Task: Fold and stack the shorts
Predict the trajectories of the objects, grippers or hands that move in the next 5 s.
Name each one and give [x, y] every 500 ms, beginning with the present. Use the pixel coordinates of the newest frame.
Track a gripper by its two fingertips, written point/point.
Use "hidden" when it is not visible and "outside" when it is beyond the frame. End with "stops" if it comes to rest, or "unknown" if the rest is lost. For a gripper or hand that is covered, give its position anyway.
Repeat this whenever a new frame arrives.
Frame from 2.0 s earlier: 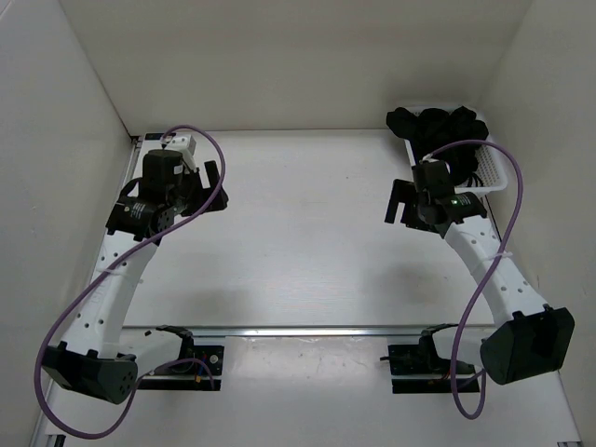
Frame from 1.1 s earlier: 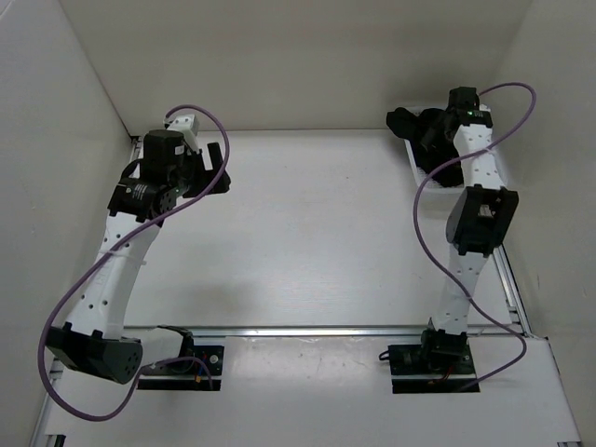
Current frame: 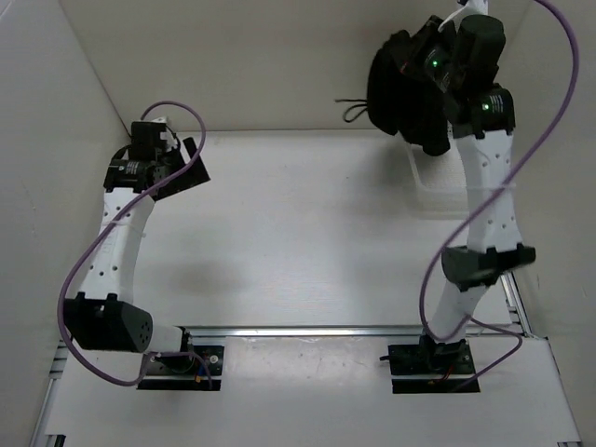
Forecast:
black shorts: [410, 91] [307, 241] [305, 244] [305, 244] [306, 230] [313, 154] [303, 195] [300, 214] [300, 214] [300, 213] [306, 216]
robot's left gripper: [178, 189]/[208, 177] [160, 196]/[189, 180] [213, 225]/[239, 214] [218, 209]/[242, 197] [230, 206]/[230, 206] [206, 134]/[206, 134] [204, 213]/[222, 198] [201, 238]/[212, 229] [206, 266]/[221, 253] [214, 252]/[214, 252] [201, 248]/[218, 234]
robot's right gripper: [395, 49]/[397, 50] [345, 220]/[354, 221] [337, 236]/[359, 239] [330, 230]/[355, 229] [347, 231]/[347, 231] [379, 104]/[379, 104] [375, 210]/[391, 210] [375, 246]/[389, 253] [370, 267]/[385, 287] [367, 268]/[367, 268] [387, 266]/[387, 267]

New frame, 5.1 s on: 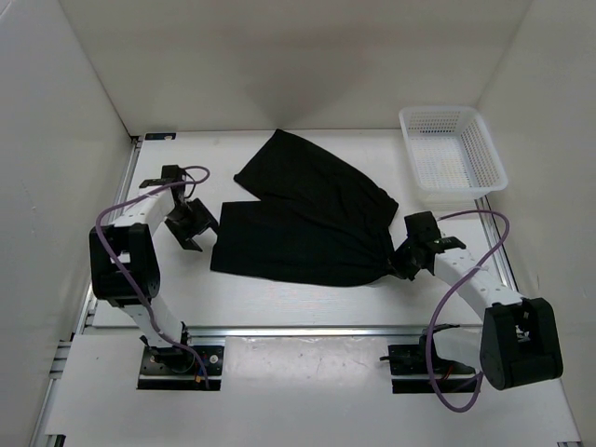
black shorts: [307, 217] [307, 217] [308, 216] [313, 205] [315, 220] [316, 217] [319, 207] [317, 218] [314, 235] [314, 235] [303, 234]
robot's left gripper: [201, 249]/[218, 235] [206, 277]/[229, 259] [223, 257]/[223, 257] [219, 243]/[223, 240] [213, 275]/[235, 259] [235, 272]/[235, 272] [229, 221]/[229, 221] [208, 272]/[226, 258] [226, 198]/[245, 186] [249, 189]/[256, 185] [225, 198]/[225, 198]
robot's right gripper: [387, 267]/[389, 270] [384, 267]/[396, 278] [382, 272]/[382, 272] [394, 261]/[397, 264] [389, 277]/[405, 293] [389, 278]/[393, 284] [401, 238]/[401, 238] [393, 279]/[411, 293] [405, 245]/[411, 250] [399, 237]/[410, 247] [393, 231]/[404, 241]

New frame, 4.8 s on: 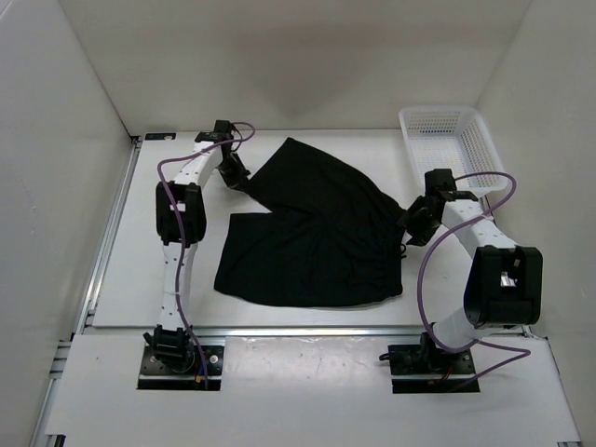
black shorts: [313, 235] [292, 234] [292, 234] [292, 234] [292, 233] [292, 219] [291, 198] [294, 186] [301, 185] stops
robot's left gripper: [248, 193]/[248, 193] [208, 206]/[219, 199] [187, 250]/[205, 235] [204, 307]/[219, 290] [216, 296]/[216, 296] [209, 257]/[210, 256] [213, 163]/[213, 163] [227, 139]/[227, 139] [210, 146]/[228, 127] [207, 180]/[229, 164] [216, 203]/[234, 191]
robot's right gripper: [396, 232]/[407, 242] [390, 231]/[403, 243] [386, 264]/[403, 279] [381, 271]/[398, 287] [375, 275]/[385, 287] [382, 270]/[382, 270] [392, 223]/[392, 223] [390, 182]/[390, 182] [375, 165]/[388, 180] [368, 199]/[383, 215] [358, 205]/[373, 223]

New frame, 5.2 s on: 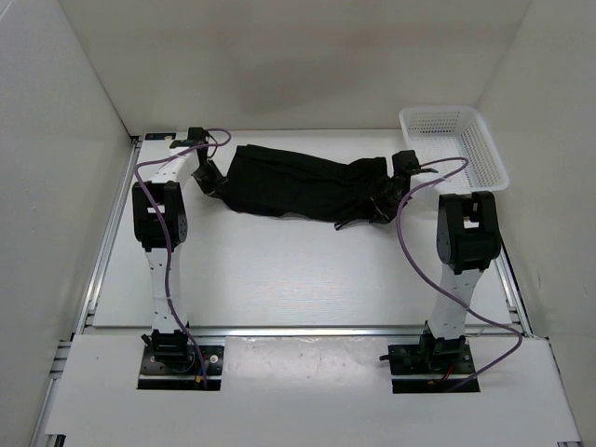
black shorts: [302, 185] [290, 175] [287, 199] [285, 223] [284, 236] [282, 235] [288, 235] [312, 236] [300, 235] [279, 235] [264, 235]
robot's left gripper: [226, 198]/[226, 198] [216, 189]/[216, 189] [200, 174]/[200, 174] [196, 252]/[198, 250] [183, 248]/[204, 230] [182, 248]/[203, 231] [175, 248]/[194, 231] [218, 240]/[218, 240] [235, 246]/[235, 246] [237, 246]/[237, 246] [203, 254]/[225, 238]
robot's right gripper: [358, 207]/[369, 221] [360, 192]/[360, 192] [366, 186]/[366, 186] [365, 258]/[382, 267] [362, 243]/[386, 256] [352, 246]/[373, 257] [365, 252]/[365, 252] [397, 229]/[397, 229] [341, 212]/[341, 212] [291, 214]/[291, 214] [241, 223]/[267, 213]

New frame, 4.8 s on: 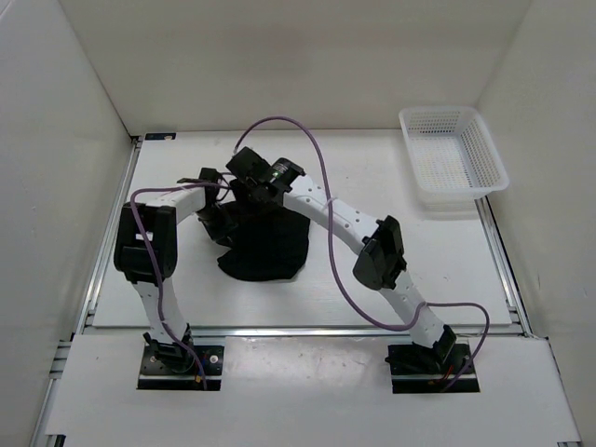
black shorts: [265, 236] [262, 235] [262, 235] [262, 235] [263, 234] [264, 233] [264, 233] [265, 233] [250, 239] [237, 260] [236, 260]
robot's left gripper: [233, 247]/[236, 245] [182, 226]/[202, 214] [232, 215]/[260, 211] [243, 212]/[243, 212] [257, 184]/[258, 184] [236, 208]/[262, 201] [239, 216]/[262, 208] [258, 211]/[259, 211] [239, 212]/[239, 211] [222, 250]/[223, 250] [220, 241]/[220, 240]
robot's right gripper: [247, 216]/[265, 209] [296, 217]/[321, 213] [335, 235]/[361, 238] [337, 234]/[363, 237] [339, 234]/[365, 237] [339, 236]/[365, 239] [339, 236]/[365, 239] [339, 236]/[365, 239] [340, 236]/[366, 239] [308, 247]/[334, 248] [271, 261]/[286, 260]

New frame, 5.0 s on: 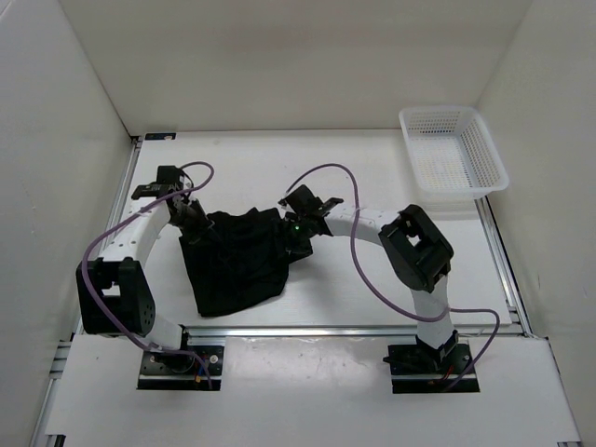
black shorts: [236, 260] [255, 256] [288, 252] [273, 264] [272, 264] [272, 263] [276, 252] [293, 242] [297, 240] [295, 240] [288, 241]
robot's left gripper: [220, 242]/[221, 241] [245, 217]/[245, 216] [287, 214]/[288, 214] [239, 253]/[259, 243] [215, 257]/[240, 244] [236, 258]/[236, 258] [247, 241]/[247, 241] [260, 219]/[271, 214] [265, 199]/[291, 195] [278, 216]/[279, 216] [267, 201]/[268, 200]
robot's right gripper: [271, 261]/[288, 261] [300, 256]/[300, 256] [327, 248]/[353, 257] [339, 248]/[367, 256] [337, 247]/[365, 254] [318, 245]/[344, 249] [309, 242]/[310, 242] [328, 224]/[351, 230] [343, 212]/[372, 218] [353, 227]/[382, 233] [356, 227]/[386, 234]

